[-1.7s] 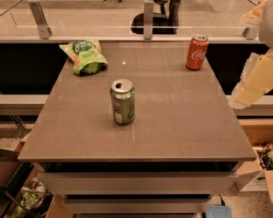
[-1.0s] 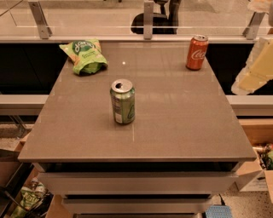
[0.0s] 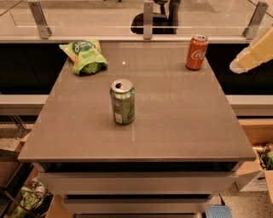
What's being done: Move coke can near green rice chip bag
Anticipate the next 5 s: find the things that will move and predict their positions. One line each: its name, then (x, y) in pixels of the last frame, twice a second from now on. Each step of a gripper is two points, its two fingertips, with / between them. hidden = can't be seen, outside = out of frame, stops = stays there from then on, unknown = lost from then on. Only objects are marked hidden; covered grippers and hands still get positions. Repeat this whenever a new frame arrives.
robot gripper with yellow fingers: (235, 70)/(232, 66) (231, 68)/(228, 65) (227, 67)/(224, 63) (219, 67)/(216, 63) (203, 63)/(203, 59) (192, 54)/(193, 51) (192, 49)/(192, 46) (193, 47)/(193, 44) (191, 47)/(191, 43) (188, 47)/(188, 43) (185, 47)/(185, 43)

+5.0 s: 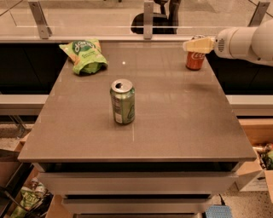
red coke can: (197, 53) (197, 53) (197, 53) (197, 53) (198, 52) (198, 52) (197, 52) (195, 52) (192, 47) (188, 42) (181, 37)
robot gripper with yellow fingers: (185, 47)/(185, 43) (186, 49)/(185, 44) (184, 52)/(184, 45) (186, 51)/(187, 44) (189, 50)/(190, 44) (191, 49)/(192, 44) (190, 49)/(191, 44) (187, 49)/(189, 44) (184, 45)/(186, 40) (180, 40)/(182, 35) (173, 35)/(174, 31)

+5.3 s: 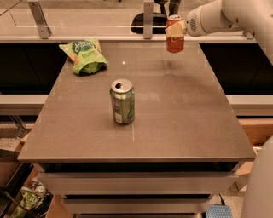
red coke can: (175, 34) (166, 33) (157, 35) (149, 37) (144, 38) (140, 40) (135, 43) (131, 45) (125, 47) (125, 49) (125, 50)
robot gripper with yellow fingers: (167, 33)/(168, 28) (158, 32)/(159, 27) (149, 35)/(150, 30) (141, 37)/(142, 32) (136, 39)/(137, 34) (132, 40)/(133, 35) (128, 43)/(128, 37) (123, 45)/(124, 39) (117, 46)/(118, 41) (117, 48)/(118, 43) (118, 50)/(119, 45)

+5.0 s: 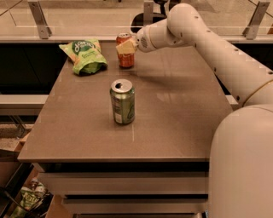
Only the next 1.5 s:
robot gripper with yellow fingers: (118, 50)/(119, 45) (118, 51)/(118, 46) (117, 51)/(118, 46) (112, 56)/(117, 45)

